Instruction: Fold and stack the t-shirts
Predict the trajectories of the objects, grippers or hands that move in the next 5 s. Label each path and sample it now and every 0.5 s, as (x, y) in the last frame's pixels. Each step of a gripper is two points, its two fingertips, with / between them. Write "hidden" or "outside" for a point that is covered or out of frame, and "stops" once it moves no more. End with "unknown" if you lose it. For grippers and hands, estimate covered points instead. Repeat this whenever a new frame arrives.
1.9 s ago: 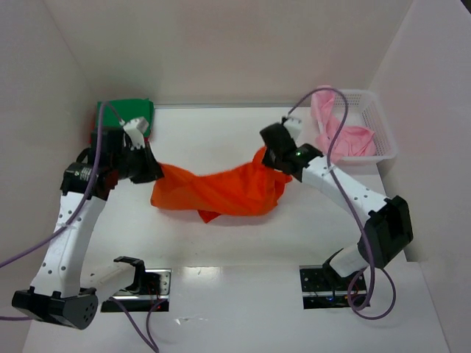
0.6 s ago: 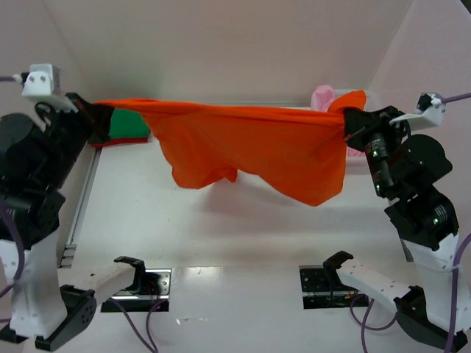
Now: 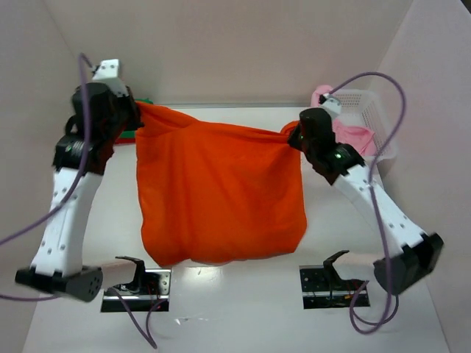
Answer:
orange t-shirt: (219, 189) (235, 124) (239, 129) (232, 154) (224, 180) (220, 181) (218, 176) (218, 173) (220, 171) stops
robot's left gripper: (140, 109)/(140, 109) (147, 81)/(147, 81) (105, 98)/(105, 98) (92, 121)/(92, 121) (146, 128)/(146, 128) (159, 132)/(159, 132) (153, 116)/(153, 116) (160, 116)/(160, 116) (160, 117)/(160, 117) (160, 117)/(160, 117) (156, 117)/(156, 117)
robot's right gripper: (293, 133)/(293, 133) (301, 86)/(301, 86) (344, 93)/(344, 93) (345, 112)/(345, 112) (298, 140)/(298, 140) (278, 145)/(278, 145) (274, 116)/(279, 118) (272, 117)/(282, 122) (273, 111)/(283, 117) (276, 114)/(276, 114) (280, 115)/(280, 115)

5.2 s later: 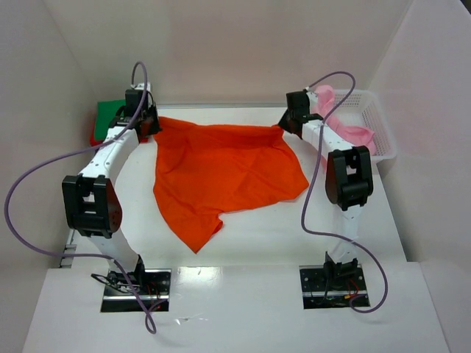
orange t-shirt: (220, 175) (220, 180) (218, 179) (217, 179) (217, 179) (218, 177) (221, 166) (222, 151) (223, 134) (223, 193) (226, 219)
robot's left gripper: (155, 128)/(155, 128) (153, 135)/(153, 135) (153, 134)/(153, 134) (153, 135)/(153, 135) (153, 136)/(153, 136) (154, 137)/(154, 137) (150, 132)/(150, 132) (140, 96)/(140, 96) (119, 74)/(119, 74) (80, 125)/(80, 125) (56, 139)/(56, 139)
robot's right gripper: (284, 126)/(284, 126) (283, 126)/(283, 126) (273, 133)/(282, 138) (271, 128)/(286, 136) (273, 134)/(281, 140) (275, 141)/(275, 141) (295, 115)/(295, 115) (307, 93)/(307, 93) (336, 65)/(336, 65) (370, 124)/(370, 124) (389, 134)/(389, 134)

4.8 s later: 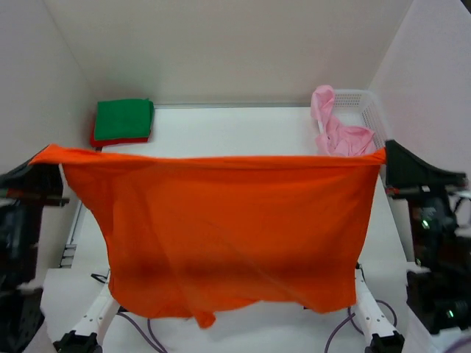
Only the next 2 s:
orange t-shirt: (227, 227) (224, 210) (223, 192) (225, 177) (224, 172)
robot's left gripper: (57, 139)/(57, 139) (134, 143)/(134, 143) (150, 138)/(150, 138) (157, 109)/(157, 109) (158, 112)/(158, 112)
robot's right gripper: (389, 134)/(389, 134) (320, 153)/(320, 153) (311, 151)/(311, 151) (303, 116)/(303, 116) (296, 122)/(296, 122)

